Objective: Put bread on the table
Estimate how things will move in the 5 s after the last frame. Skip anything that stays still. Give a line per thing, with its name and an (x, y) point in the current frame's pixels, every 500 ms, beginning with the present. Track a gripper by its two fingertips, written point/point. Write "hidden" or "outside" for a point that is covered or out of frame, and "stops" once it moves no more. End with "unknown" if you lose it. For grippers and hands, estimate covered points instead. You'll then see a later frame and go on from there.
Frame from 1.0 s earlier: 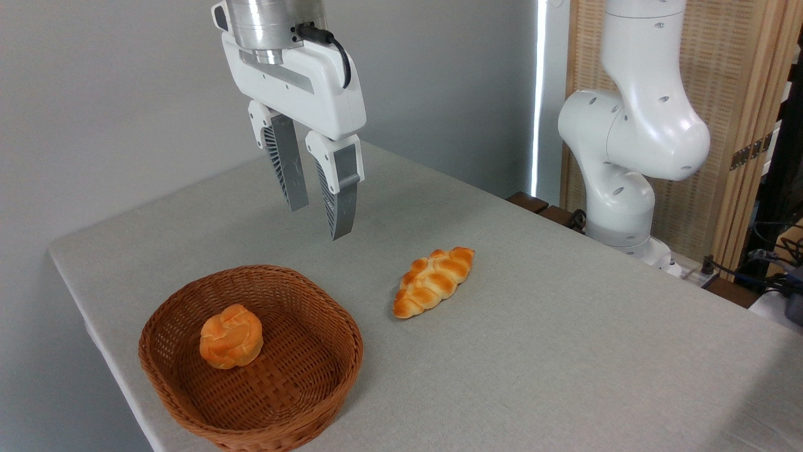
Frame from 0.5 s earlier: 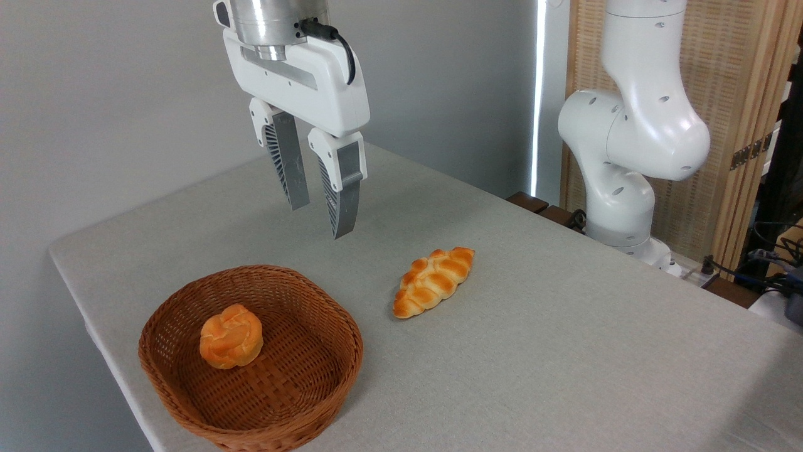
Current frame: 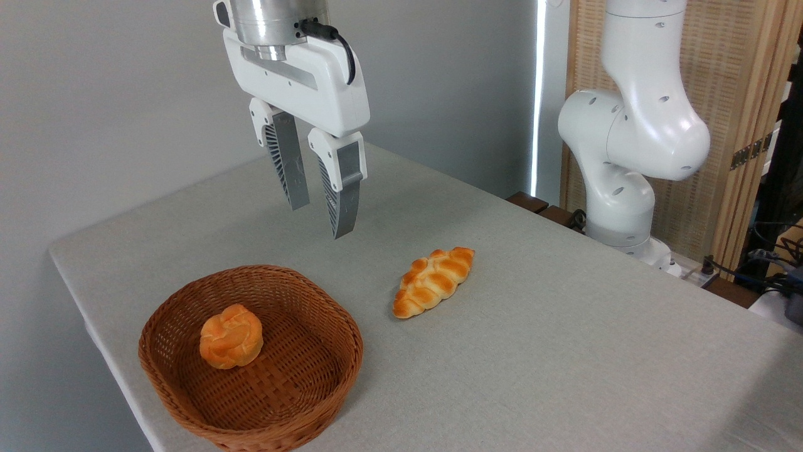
robot gripper: (300, 206)/(344, 235) (296, 205)/(339, 233) (284, 206)/(324, 238) (266, 230)/(301, 264) (248, 254)/(278, 290) (233, 277)/(258, 315) (228, 296)/(249, 332) (224, 314)/(240, 349) (224, 320)/(237, 349) (225, 324)/(235, 345) (221, 320)/(230, 338)

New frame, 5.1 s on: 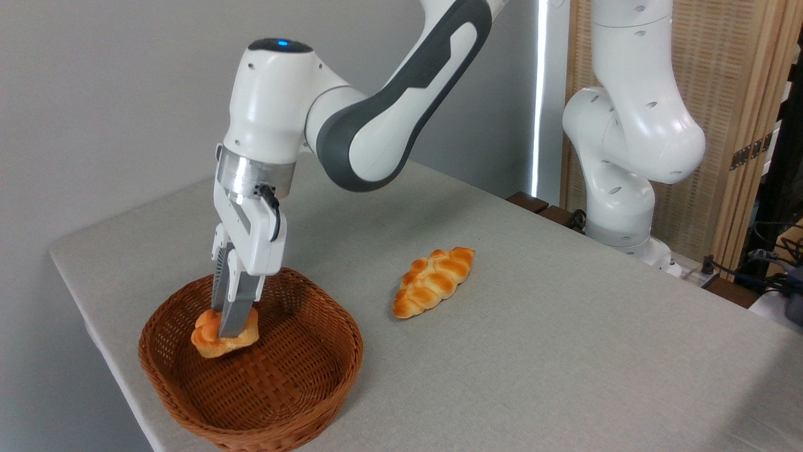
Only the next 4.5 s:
round orange bread roll: (225, 330) (253, 282) (338, 250) (361, 237) (362, 237) (364, 238) (372, 250) (380, 261) stops
robot gripper: (220, 319)/(228, 336) (247, 270)/(260, 285) (329, 237)/(344, 251) (351, 229)/(364, 242) (353, 227)/(365, 242) (353, 225)/(365, 243) (350, 221)/(365, 244) (347, 217)/(365, 246) (328, 190)/(359, 217) (303, 193)/(343, 217)

